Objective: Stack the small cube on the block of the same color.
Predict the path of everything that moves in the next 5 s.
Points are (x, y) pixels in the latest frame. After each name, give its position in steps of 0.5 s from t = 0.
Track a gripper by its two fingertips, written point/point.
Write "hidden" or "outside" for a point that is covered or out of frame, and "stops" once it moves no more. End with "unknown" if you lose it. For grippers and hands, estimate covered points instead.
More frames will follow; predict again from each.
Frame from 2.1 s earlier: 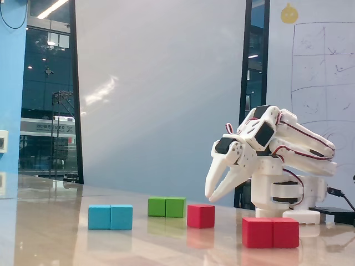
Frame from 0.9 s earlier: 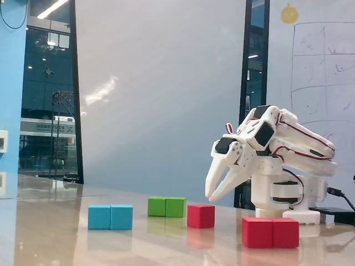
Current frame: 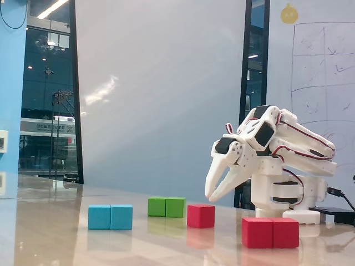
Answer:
small red cube: (201, 216) (201, 216) (201, 216) (201, 216) (201, 216) (201, 216) (201, 216) (201, 216) (201, 216) (201, 214) (198, 201)
gripper: (210, 199)/(210, 199) (209, 197)/(209, 197) (196, 152)/(196, 152) (217, 174)/(217, 174) (226, 185)/(225, 185) (222, 191)/(200, 197) (220, 198)/(195, 206) (219, 206)/(194, 217) (220, 213)/(195, 225) (215, 213)/(201, 219) (205, 207)/(190, 210)

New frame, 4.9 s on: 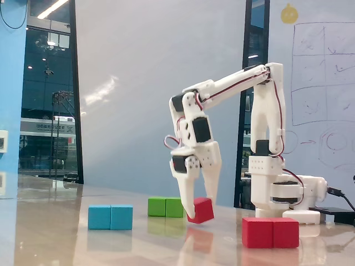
small red cube: (200, 211) (189, 163) (251, 143) (272, 170) (272, 195) (269, 203) (265, 203) (265, 207) stops
gripper: (211, 212)/(196, 217) (192, 170)/(178, 168) (261, 147)/(259, 142) (281, 179)/(281, 180) (280, 204)/(280, 208) (272, 205)/(271, 209) (272, 205)/(271, 209) (272, 205)/(271, 210) (264, 204)/(260, 212) (192, 198)/(171, 203) (164, 190)/(149, 188)

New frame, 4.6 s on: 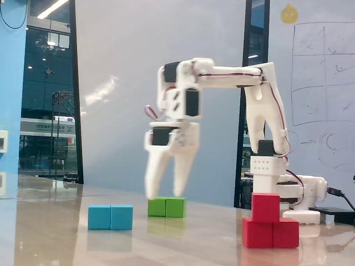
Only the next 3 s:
gripper: (177, 198)/(153, 200) (166, 188)/(157, 187) (191, 188)/(190, 188) (207, 191)/(207, 191) (214, 203)/(214, 203) stops

